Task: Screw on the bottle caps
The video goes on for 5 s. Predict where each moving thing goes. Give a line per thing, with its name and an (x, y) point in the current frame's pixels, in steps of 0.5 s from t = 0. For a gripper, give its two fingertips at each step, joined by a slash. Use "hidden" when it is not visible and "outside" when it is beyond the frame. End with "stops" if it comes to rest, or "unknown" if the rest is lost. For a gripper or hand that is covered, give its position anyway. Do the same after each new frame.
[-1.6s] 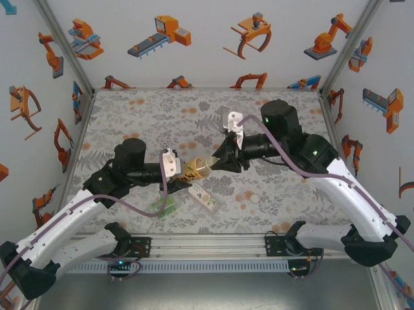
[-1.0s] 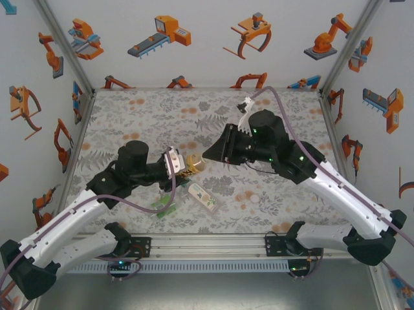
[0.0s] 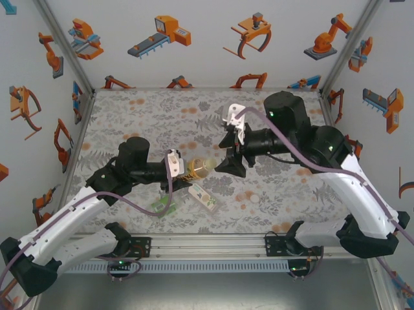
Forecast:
robot's right gripper: (210, 159)/(213, 140) (203, 167)/(202, 155) (205, 152)/(209, 147) (211, 143)/(219, 147) (210, 158)/(215, 139) (207, 167)/(205, 151) (206, 162)/(207, 153) (215, 146)/(221, 150) (208, 146)/(219, 140) (209, 167)/(208, 149) (207, 166)/(206, 155)

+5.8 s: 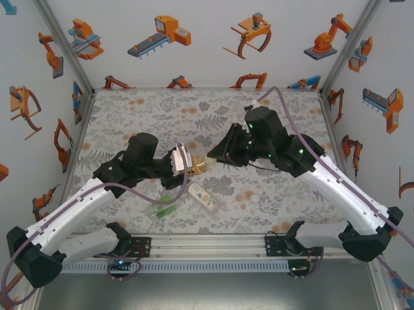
yellow-label bottle: (193, 166) (195, 167) (197, 169) (196, 169) (197, 167) (198, 168) (195, 172) (194, 170) (194, 165) (202, 156) (230, 130)
pale yellow cap: (211, 159) (213, 160) (214, 163) (215, 163) (215, 160) (217, 161) (217, 165) (214, 164) (211, 157) (219, 142) (238, 113)
robot's left gripper: (193, 163)/(195, 177) (198, 163)/(199, 177) (199, 166)/(199, 181) (198, 167)/(198, 182) (195, 164)/(197, 178) (198, 165)/(198, 180) (198, 169)/(198, 184) (196, 168)/(197, 183) (194, 163)/(196, 177) (191, 155)/(196, 178) (178, 158)/(189, 176)
robot's right gripper: (215, 143)/(220, 146) (206, 152)/(214, 140) (210, 169)/(209, 153) (207, 157)/(207, 155) (211, 136)/(216, 138) (209, 149)/(218, 142) (210, 168)/(210, 155) (208, 158)/(210, 150) (214, 142)/(220, 146) (223, 126)/(230, 130) (238, 96)/(245, 97)

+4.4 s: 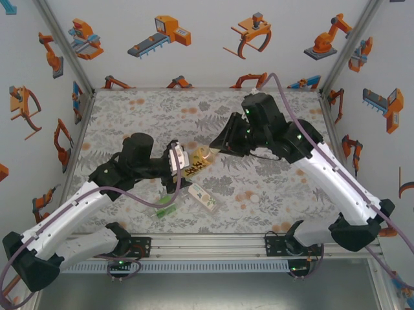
yellow-label bottle: (196, 162) (228, 132) (238, 121) (242, 117) stops
pale yellow cap: (214, 149) (237, 115) (243, 104) (246, 99) stops
clear bottle with teal neck band: (200, 194) (200, 194) (200, 194) (200, 194) (200, 194) (200, 194) (200, 194) (200, 194) (202, 189) (205, 157) (188, 130)
robot's left gripper: (193, 157)/(197, 179) (182, 157)/(191, 177) (171, 161)/(185, 174) (170, 162)/(184, 173) (170, 162)/(184, 173) (158, 154)/(175, 159) (137, 153)/(154, 152) (136, 158)/(152, 156) (139, 157)/(155, 156) (156, 139)/(167, 144) (173, 128)/(179, 143)
robot's right gripper: (218, 132)/(224, 136) (237, 101)/(244, 103) (243, 90)/(250, 90) (242, 89)/(250, 89) (245, 79)/(255, 79) (213, 136)/(222, 133) (187, 176)/(201, 167) (185, 189)/(197, 179) (188, 185)/(197, 178) (191, 142)/(202, 138) (180, 110)/(187, 104)

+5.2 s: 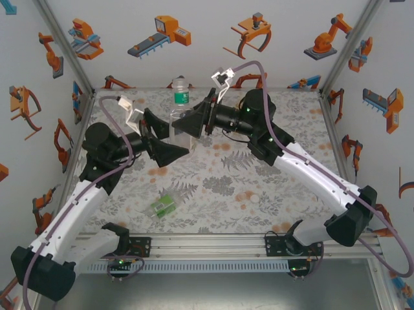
clear bottle with teal neck band: (182, 119) (181, 118) (179, 123) (177, 128) stops
robot's left gripper: (178, 121)/(182, 139) (189, 121)/(190, 132) (184, 131)/(189, 141) (179, 139)/(186, 147) stops
robot's right gripper: (178, 108)/(183, 102) (178, 107)/(182, 101) (200, 120)/(211, 114) (233, 166)/(246, 167) (252, 186)/(264, 187) (251, 184)/(262, 186) (251, 187)/(261, 189) (251, 190)/(261, 192) (250, 185)/(260, 187) (250, 187)/(261, 188) (253, 190)/(260, 191)

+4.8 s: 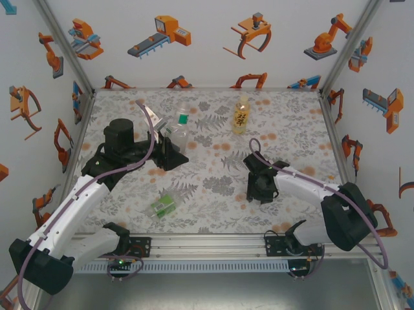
clear bottle with teal neck band: (177, 130) (177, 130) (177, 130) (175, 131) (174, 133) (174, 133) (174, 142) (173, 165) (171, 168) (170, 171) (170, 172)
white cap: (256, 200) (253, 195) (240, 183) (239, 182) (239, 181) (240, 182) (236, 177) (227, 163) (210, 162) (199, 162) (197, 164)
robot's left gripper: (180, 140)/(187, 148) (180, 140)/(187, 148) (180, 140)/(187, 148) (177, 142)/(184, 149) (176, 143)/(183, 150) (176, 143)/(184, 150) (176, 148)/(183, 156) (171, 163)/(175, 177) (167, 170)/(168, 186) stops
robot's right gripper: (251, 190)/(261, 192) (254, 186)/(257, 187) (237, 169)/(240, 171) (240, 164)/(250, 168) (235, 170)/(245, 171) (235, 172)/(245, 173) (236, 170)/(245, 170) (221, 149)/(228, 144) (202, 157)/(202, 145) (193, 164)/(192, 151) (191, 168)/(189, 155)

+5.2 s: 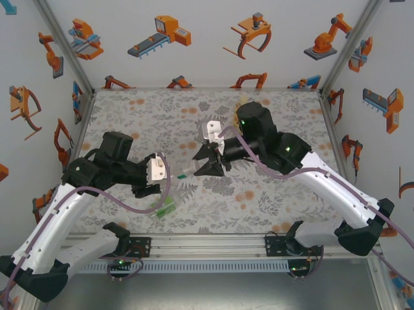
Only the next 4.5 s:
clear bottle with teal neck band: (169, 172) (169, 173) (170, 173) (171, 172) (171, 172) (172, 170) (172, 168) stops
white cap: (195, 165) (195, 166) (194, 166) (194, 166) (194, 166) (196, 163) (198, 159) (199, 156) (197, 155) (195, 155)
robot's left gripper: (168, 172)/(168, 188) (169, 173)/(170, 188) (170, 176)/(170, 190) (168, 176)/(169, 190) (168, 172)/(170, 185) (173, 164)/(175, 178) stops
robot's right gripper: (190, 168)/(189, 155) (189, 171)/(187, 158) (189, 175)/(186, 162) (186, 168)/(189, 158) (194, 152)/(201, 156) (196, 145)/(209, 148) (197, 149)/(205, 133) (194, 162)/(193, 145) (191, 156)/(192, 143) (192, 141)/(200, 142)

